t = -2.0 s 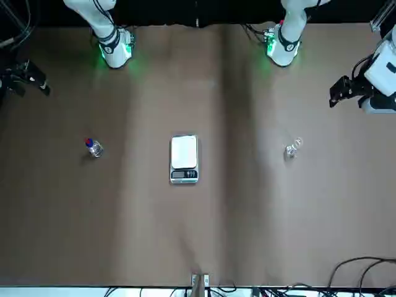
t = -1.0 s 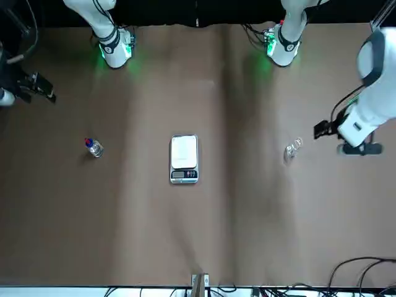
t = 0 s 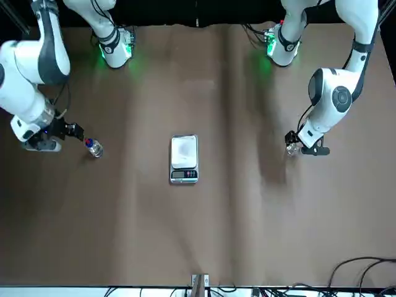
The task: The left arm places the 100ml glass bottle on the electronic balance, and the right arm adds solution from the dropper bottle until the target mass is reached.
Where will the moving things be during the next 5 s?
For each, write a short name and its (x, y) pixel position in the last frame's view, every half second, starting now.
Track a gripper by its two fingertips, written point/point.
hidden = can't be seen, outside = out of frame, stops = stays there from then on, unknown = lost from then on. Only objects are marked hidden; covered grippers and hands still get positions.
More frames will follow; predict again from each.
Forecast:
clear glass bottle: (293, 148) (293, 148) (293, 148) (294, 149) (292, 149) (276, 147) (244, 144) hidden hidden (189, 143) (187, 146)
left gripper: (82, 140)/(84, 131) (88, 145)/(88, 136) (88, 143)/(90, 135) (90, 143)/(91, 136) (90, 142)/(91, 136) (89, 142)/(90, 137) stops
right gripper: (289, 149)/(286, 138) (290, 150)/(288, 139) (292, 150)/(290, 140) (294, 150)/(292, 141) (292, 150)/(289, 141) (273, 149)/(270, 140) (240, 146)/(236, 137) (213, 144)/(208, 136) (199, 142)/(192, 135) (193, 143)/(185, 138) (191, 145)/(182, 142)

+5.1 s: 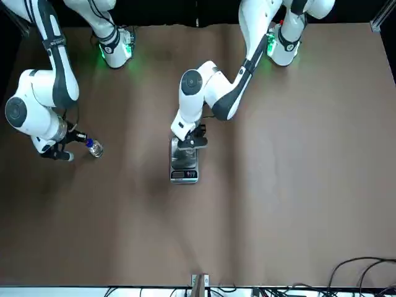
dropper with red bulb: (90, 144) (89, 143) (88, 143) (87, 143) (86, 143) (86, 143) (85, 143) (84, 142) (82, 142) (81, 142) (79, 141)
left gripper: (86, 142)/(87, 137) (86, 142)/(87, 137) (84, 142)/(86, 138) (83, 142)/(84, 138) (82, 143)/(83, 138) (81, 143)/(82, 139) (80, 144)/(81, 139) (79, 144)/(80, 139) (77, 144)/(79, 139) stops
right gripper: (191, 145)/(182, 143) (191, 145)/(182, 143) (192, 145)/(181, 144) (193, 145)/(181, 143) (193, 147)/(184, 141) (217, 149)/(210, 140) (252, 147)/(247, 137) (285, 143)/(282, 132) (295, 138)/(293, 128) (305, 134)/(303, 124) (312, 131)/(311, 121)

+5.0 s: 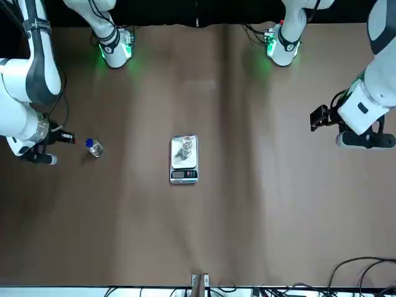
dropper with red bulb: (79, 141) (82, 137) (92, 134) (107, 132) (120, 128) (131, 125) (141, 122) (153, 125) (165, 129) (174, 132) (178, 135)
left gripper: (74, 143)/(75, 139) (77, 138)/(79, 134) (87, 135)/(88, 131) (102, 133)/(104, 128) (115, 129)/(117, 125) (126, 126)/(128, 121) (137, 122)/(139, 118) (148, 124)/(151, 121) (160, 128)/(163, 124) (169, 130)/(172, 127) (174, 133)/(177, 130)
right gripper: (312, 131)/(311, 121) (324, 129)/(323, 119) (330, 129)/(330, 118) (335, 122)/(335, 112) (334, 120)/(334, 110) (333, 120)/(333, 110) (332, 121)/(332, 110) (329, 121)/(328, 110) (328, 121)/(327, 111) (326, 123)/(326, 113) (326, 124)/(325, 113)

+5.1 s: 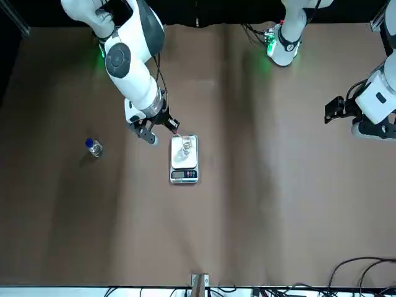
dropper with red bulb: (179, 135) (180, 137) (180, 138) (180, 139) (180, 139) (173, 144) (153, 151) (120, 154) (88, 158) (78, 151) (72, 142)
left gripper: (174, 134)/(178, 131) (175, 135)/(179, 132) (176, 136)/(179, 133) (176, 136)/(179, 133) (176, 136)/(179, 133) (168, 143)/(171, 139) (148, 150)/(151, 147) (114, 156)/(116, 151) (81, 160)/(82, 155) (71, 153)/(72, 148) (66, 144)/(67, 139)
right gripper: (325, 124)/(325, 113) (325, 124)/(325, 113) (325, 124)/(325, 113) (325, 124)/(325, 113) (325, 124)/(325, 113) (324, 123)/(324, 113) (322, 123)/(322, 113) (318, 122)/(318, 111) (303, 120)/(303, 109) (285, 117)/(283, 107) (269, 115)/(265, 104)

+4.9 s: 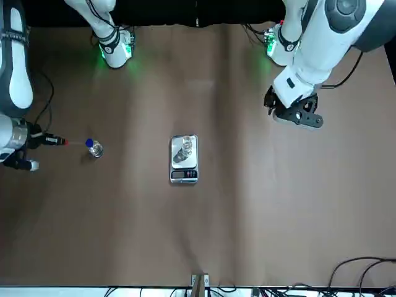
dropper with red bulb: (72, 143) (75, 138) (74, 141) (77, 143) (78, 142) (79, 140) (80, 139) (84, 141) (88, 143) stops
left gripper: (66, 145)/(67, 140) (69, 139)/(70, 135) (68, 142)/(69, 138) (70, 143)/(72, 139) (72, 142)/(73, 138) (73, 141)/(74, 137) (74, 140)/(75, 135) (75, 140)/(77, 134) (77, 140)/(78, 133) (74, 129)/(75, 122) (71, 118)/(71, 110)
right gripper: (269, 115)/(265, 105) (267, 114)/(263, 104) (266, 117)/(261, 107) (266, 118)/(262, 109) (267, 119)/(262, 109) (267, 119)/(263, 110) (268, 120)/(263, 111) (266, 122)/(261, 113) (265, 124)/(260, 115) (260, 127)/(255, 118) (256, 129)/(251, 120)

